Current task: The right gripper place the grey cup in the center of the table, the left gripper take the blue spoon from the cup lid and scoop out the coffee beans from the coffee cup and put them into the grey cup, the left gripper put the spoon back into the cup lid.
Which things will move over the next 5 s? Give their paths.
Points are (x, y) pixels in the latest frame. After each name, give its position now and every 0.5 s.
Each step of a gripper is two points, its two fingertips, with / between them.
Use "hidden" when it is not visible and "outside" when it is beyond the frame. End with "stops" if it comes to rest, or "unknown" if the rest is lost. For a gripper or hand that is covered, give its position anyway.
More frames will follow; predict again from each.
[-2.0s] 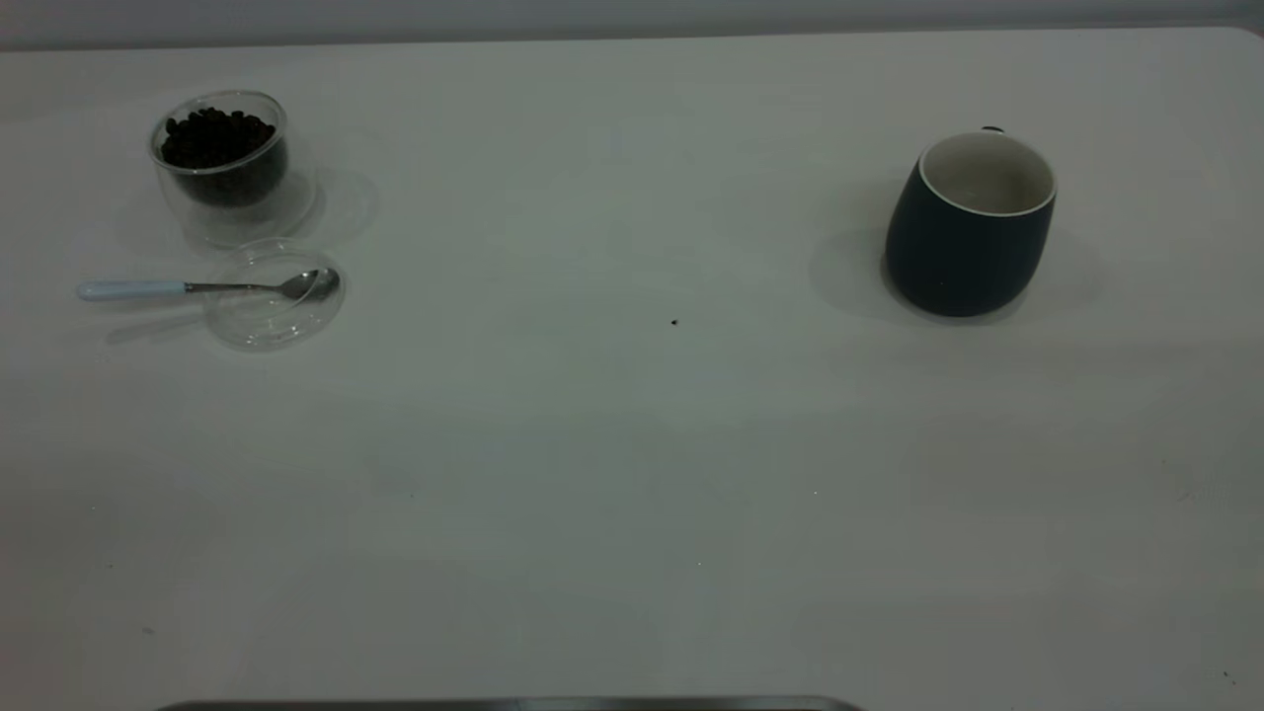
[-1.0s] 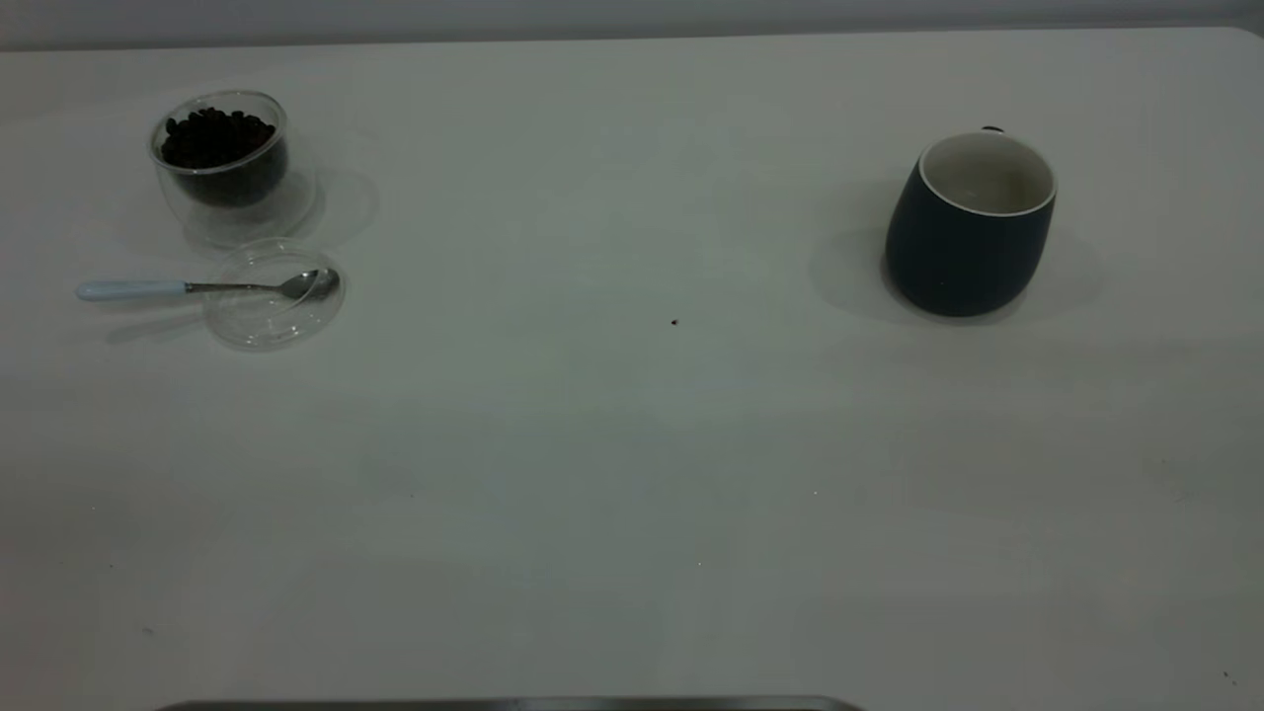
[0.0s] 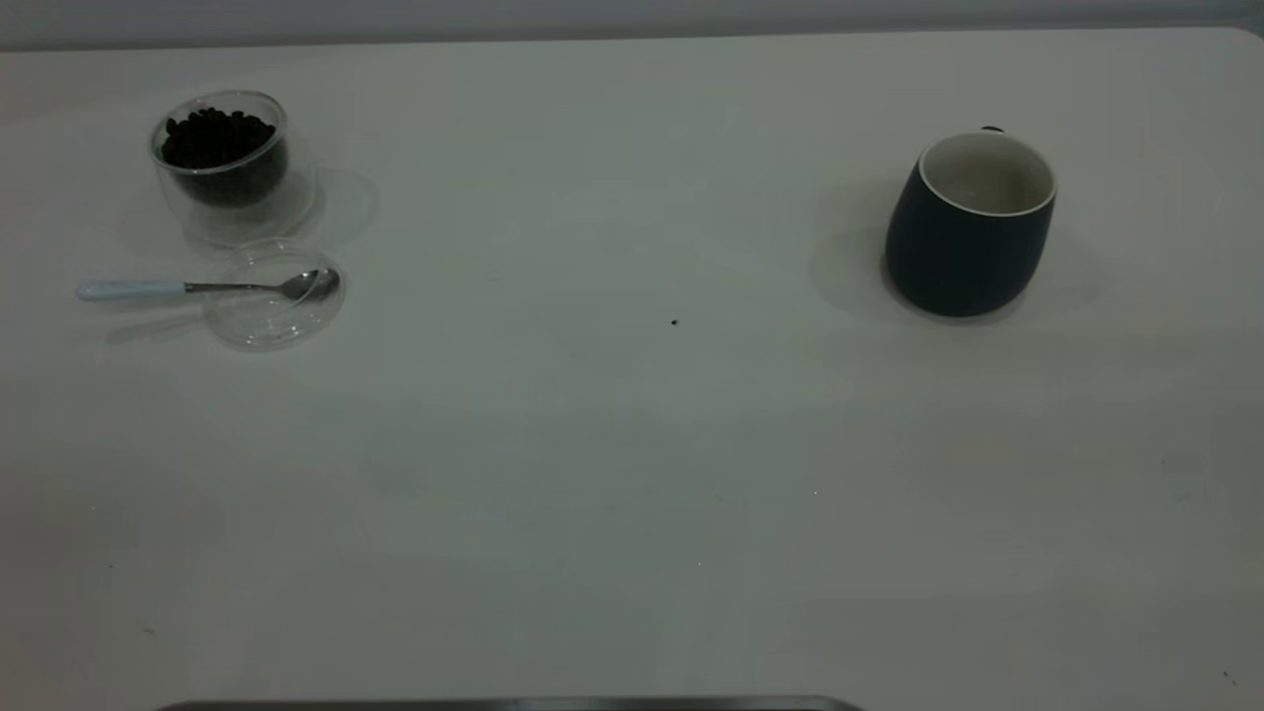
dark grey mug: (970, 221) (970, 221) (970, 221) (970, 221) (970, 221) (823, 226) (665, 229) (640, 229) stops
robot's right gripper: outside outside outside (1216, 238)/(1232, 186) (1112, 221)/(1113, 170) (922, 242)/(913, 188) (728, 244)/(732, 185) (903, 16)/outside outside outside outside

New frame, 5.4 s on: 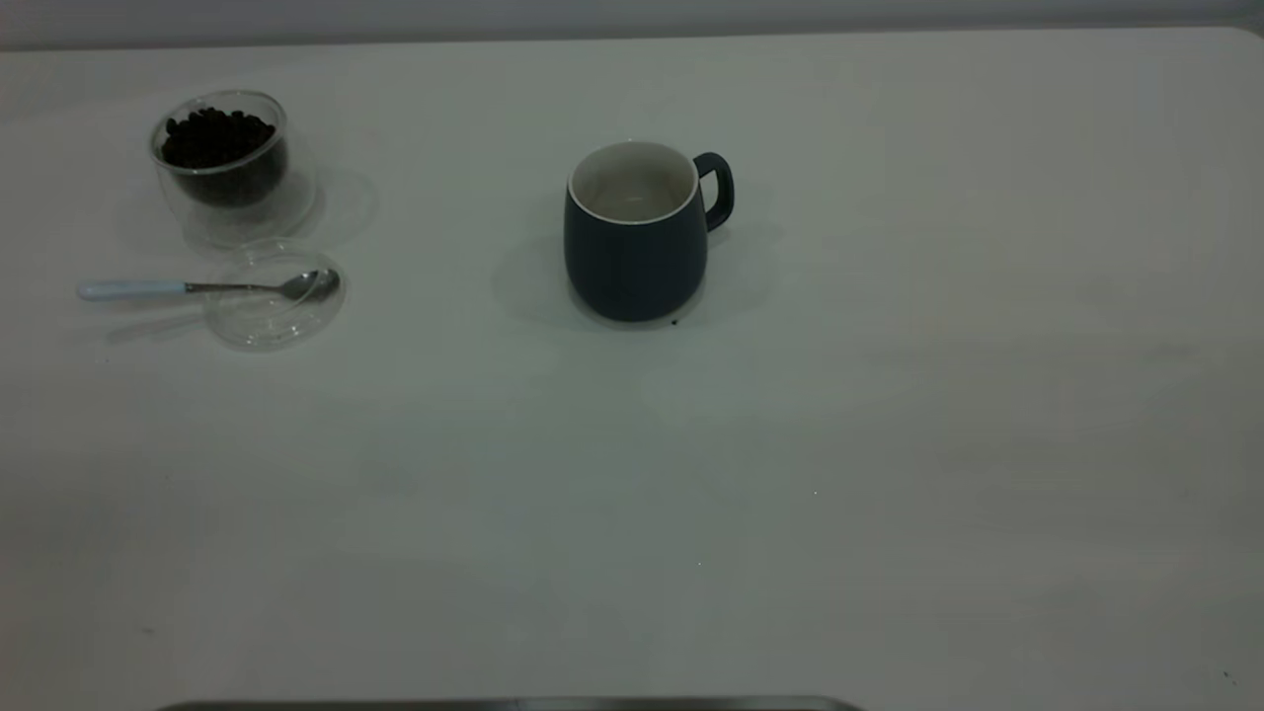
robot's left gripper: outside outside outside outside outside outside outside/(70, 17) outside (31, 346)/(71, 276) (102, 345)/(126, 276) (156, 324)/(171, 258)

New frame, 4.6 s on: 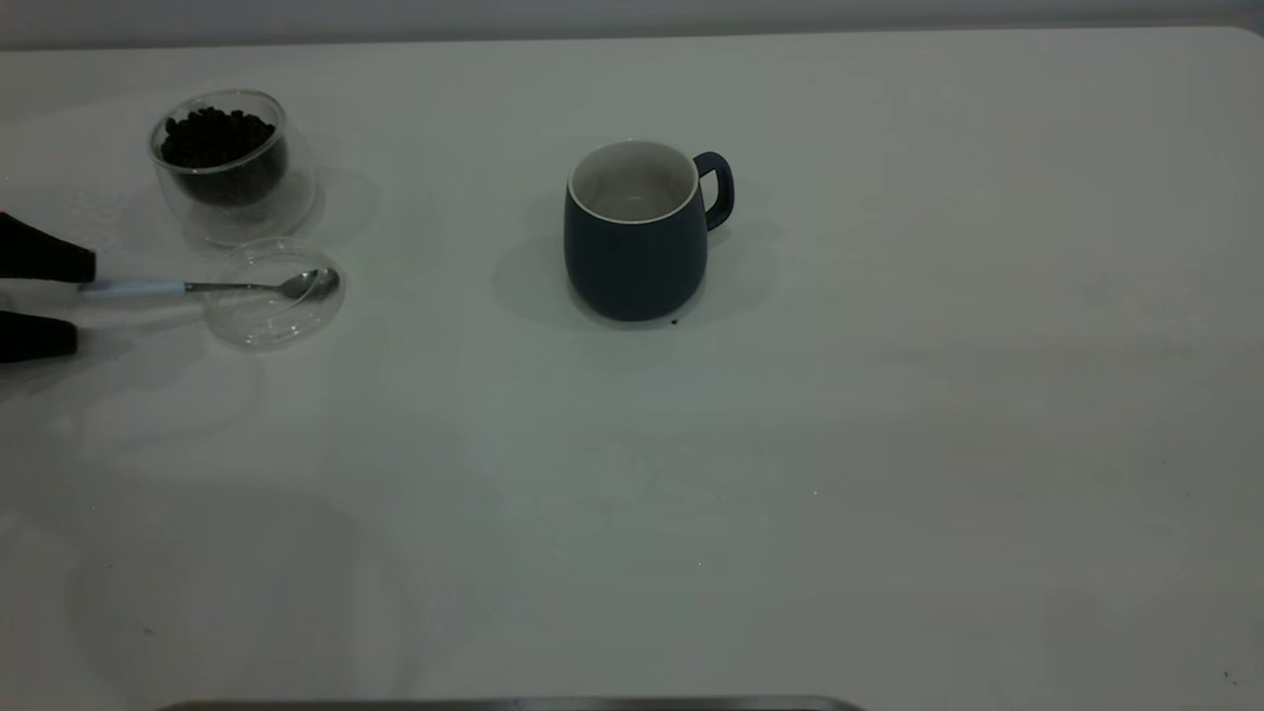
blue-handled spoon: (209, 288) (209, 288) (213, 285) (220, 280) (188, 275) (107, 148) (49, 67) (93, 106) (124, 114) (144, 136) (121, 153)
robot's left gripper: (115, 345)/(135, 275) (166, 312)/(181, 247) (190, 310)/(203, 252) (197, 291)/(201, 273) (163, 296)/(166, 284) (58, 167)/(62, 155) outside (67, 98)/(75, 92) (123, 121)/(132, 118) (133, 140)/(142, 131) (103, 150)/(111, 139)

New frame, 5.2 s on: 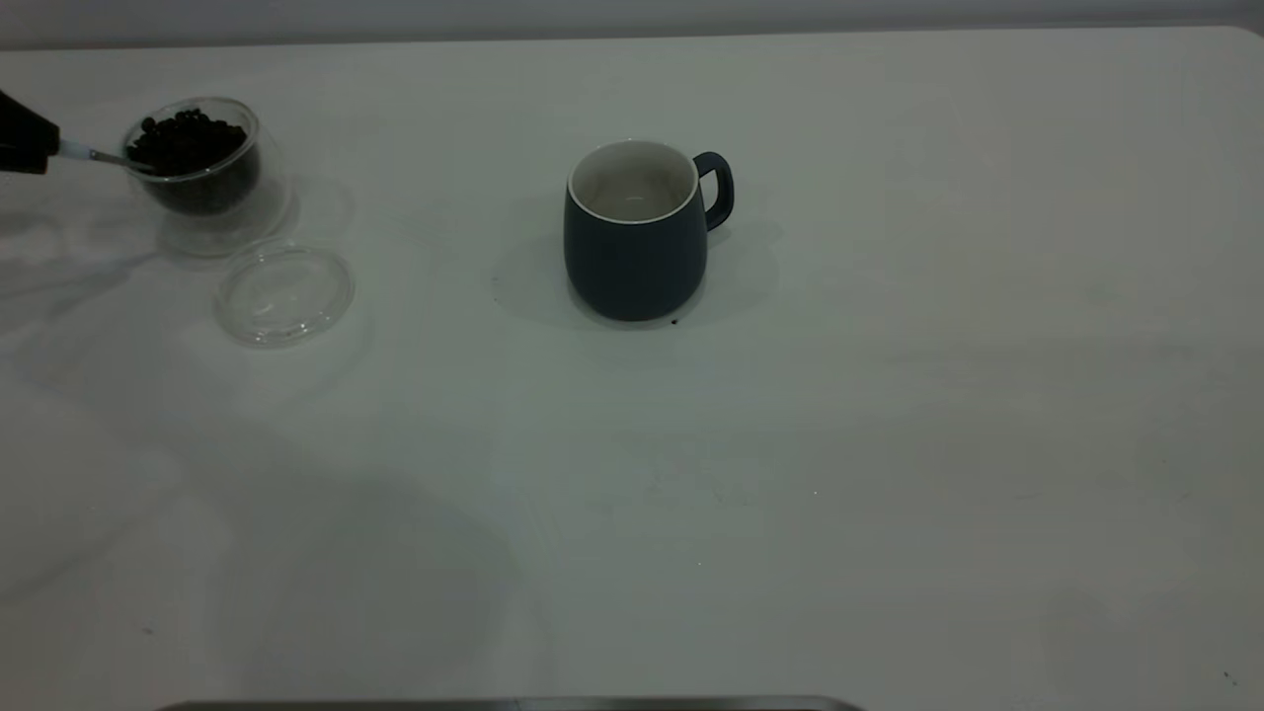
blue-handled spoon: (109, 158) (100, 134) (85, 138) (52, 130) (31, 117) (47, 101) (127, 76) (232, 56) (309, 55) (392, 62) (460, 74)
spoonful of coffee beans: (199, 154) (199, 142) (194, 147) (165, 137) (140, 118) (156, 101) (237, 77) (340, 60) (416, 63) (498, 76) (564, 91)
robot's left gripper: (91, 166)/(98, 154) (89, 144)/(93, 129) (64, 144)/(67, 128) (4, 147)/(5, 131) outside outside (101, 88)/(100, 71) (209, 78)/(210, 61) (280, 74)/(282, 58) (370, 80)/(372, 64) (426, 90)/(429, 74)

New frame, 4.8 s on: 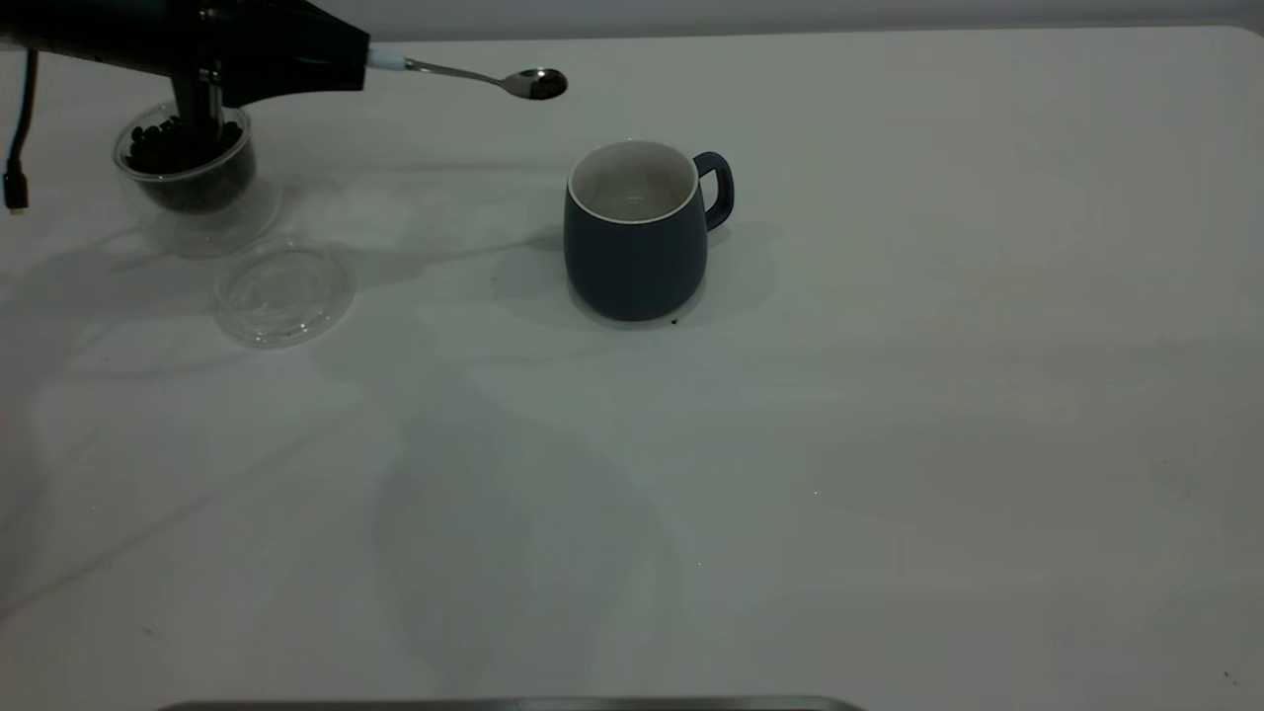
blue-handled spoon: (442, 69) (486, 82) (519, 107) (535, 128) (546, 127) (501, 103) (347, 122) (194, 141) (114, 176) (157, 276) (172, 273)
spoonful of coffee beans: (547, 85) (589, 100) (622, 130) (628, 156) hidden hidden hidden hidden hidden hidden hidden
robot's left gripper: (410, 85)/(413, 69) (451, 95)/(454, 79) (480, 116)/(484, 103) (500, 132)/(504, 124) (513, 133)/(516, 131) (476, 56)/(480, 47) (287, 24)/(290, 10) (150, 154)/(152, 139) (72, 207)/(71, 191) (122, 297)/(123, 283) (144, 298)/(145, 283)

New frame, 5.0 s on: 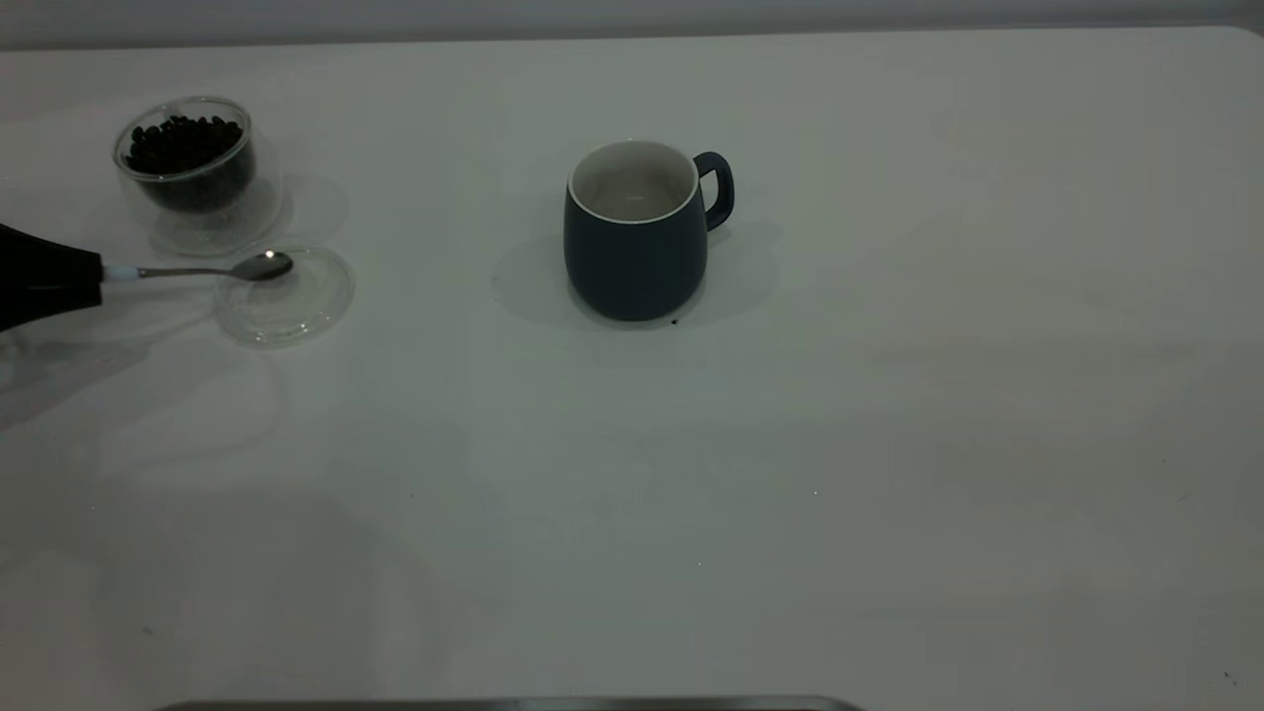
blue-handled spoon: (170, 273) (193, 278) (215, 284) (238, 290) stops
robot's left gripper: (140, 296)/(141, 282) (197, 303)/(200, 290) (216, 317)/(223, 296) (188, 347)/(220, 289) (13, 155)/(62, 106) outside outside outside outside outside outside

